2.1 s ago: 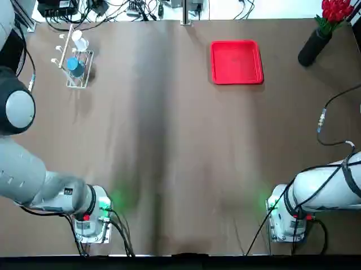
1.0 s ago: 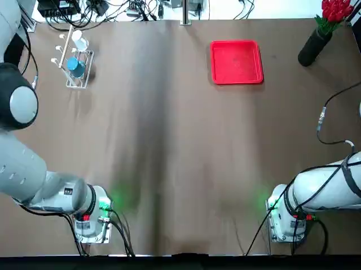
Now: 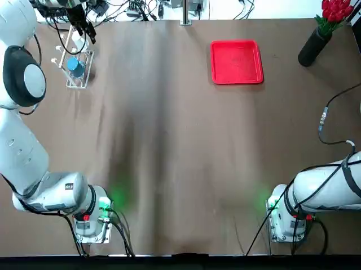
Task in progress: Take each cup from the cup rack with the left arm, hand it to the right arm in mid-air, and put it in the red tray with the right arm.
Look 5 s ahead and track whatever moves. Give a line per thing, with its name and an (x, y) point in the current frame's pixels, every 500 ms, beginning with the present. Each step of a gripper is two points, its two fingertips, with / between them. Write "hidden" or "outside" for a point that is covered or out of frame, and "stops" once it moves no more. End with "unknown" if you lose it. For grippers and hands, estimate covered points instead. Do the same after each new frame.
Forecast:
blue cup: (76, 66) (76, 66) (76, 66) (76, 66) (76, 66) (76, 67) (75, 66) (71, 59) (77, 48) (108, 42) (149, 39)
left gripper: (81, 36)/(94, 43) (76, 47)/(85, 56) (74, 54)/(81, 64) (75, 57)/(80, 69) (77, 61)/(80, 73) (77, 63)/(80, 75) (77, 63)/(78, 74) (73, 56)/(75, 66) (79, 45)/(81, 55) (110, 37)/(108, 47) (151, 32)/(144, 42)

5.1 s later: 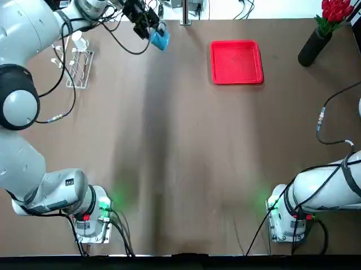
blue cup: (160, 38) (181, 29) (195, 15) (198, 8) (198, 8) (198, 8) (199, 9) (200, 9) (219, 19) (242, 30) (251, 39)
left gripper: (162, 30)/(154, 40) (184, 19)/(175, 33) (196, 7)/(191, 22) (198, 1)/(193, 15) (198, 1)/(193, 15) (198, 1)/(193, 15) (197, 1)/(191, 17) (196, 0)/(189, 19) (179, 8)/(170, 22) (159, 17)/(145, 25) (133, 23)/(125, 30)
right gripper: outside (272, 3)/(287, 9) (246, 0)/(254, 7) (227, 0)/(232, 1) outside (206, 0)/(210, 3) (205, 0)/(208, 3) (204, 1)/(206, 3) (221, 10)/(223, 12) (242, 21)/(244, 24) (250, 31)/(253, 33)

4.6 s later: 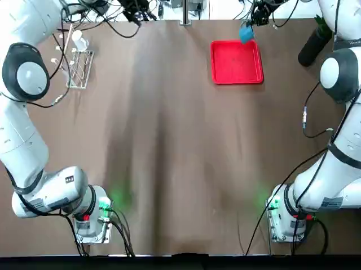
blue cup: (246, 33) (252, 41) (257, 49) (257, 53) (253, 56) (251, 57) (249, 57) stops
left gripper: (155, 19)/(140, 26) (128, 24)/(121, 31) (101, 29)/(101, 37) (85, 33)/(90, 42) (84, 34)/(87, 44) stops
right gripper: (246, 24)/(249, 26) (251, 32)/(254, 35) (255, 41)/(259, 43) (255, 46)/(258, 48) (251, 48)/(254, 50) (249, 48)/(255, 50) (249, 44)/(259, 47) (249, 39)/(262, 43) (267, 24)/(283, 26) (289, 7)/(307, 6) outside

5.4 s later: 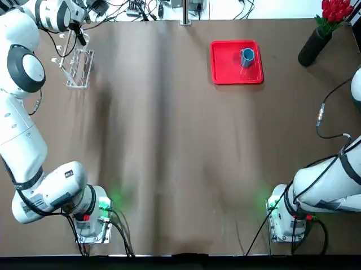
white cup: (81, 38) (81, 35) (79, 25) (92, 16) (115, 17) (142, 16) (165, 10) (183, 6) (196, 4) (201, 4) (202, 3)
left gripper: (83, 35)/(85, 45) (82, 32)/(84, 42) (82, 21)/(87, 30) (95, 11)/(96, 20) (118, 10)/(116, 18) (147, 8)/(137, 17) (169, 3)/(158, 15) (182, 1)/(176, 13) (194, 0)/(191, 11) (199, 0)/(196, 12) (200, 0)/(198, 11)
right gripper: outside outside outside outside (301, 4)/(321, 5) (294, 6)/(312, 3) outside outside outside outside outside

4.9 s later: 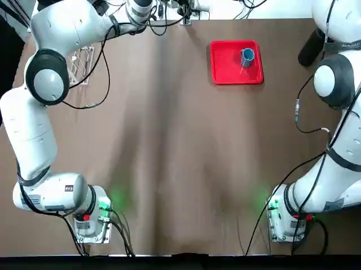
white cup: (202, 3) (203, 3) (203, 3) (205, 3) (212, 13) (226, 29) (233, 44) (231, 56) (228, 58) stops
left gripper: (200, 0)/(198, 11) (200, 0)/(199, 11) (200, 0)/(199, 11) (199, 0)/(197, 9) (182, 0)/(179, 10) (155, 7)/(146, 17) (131, 19)/(117, 23) (106, 21)/(90, 18) outside outside outside
right gripper: outside (213, 0)/(218, 1) (210, 0)/(213, 1) (209, 0)/(212, 1) (214, 6)/(217, 7) (226, 20)/(229, 22) (231, 38)/(235, 39) (228, 51)/(231, 52) (225, 53)/(231, 55) (230, 47)/(239, 49) (243, 32)/(255, 35)

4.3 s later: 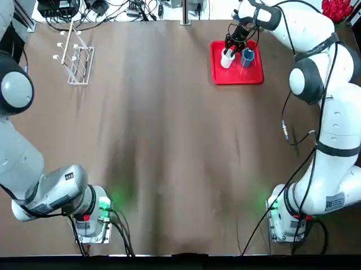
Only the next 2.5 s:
right gripper: (224, 53)/(232, 56) (237, 39)/(248, 42) (251, 25)/(264, 28) (264, 12)/(280, 16) (280, 10)/(298, 12) (295, 7)/(315, 8)

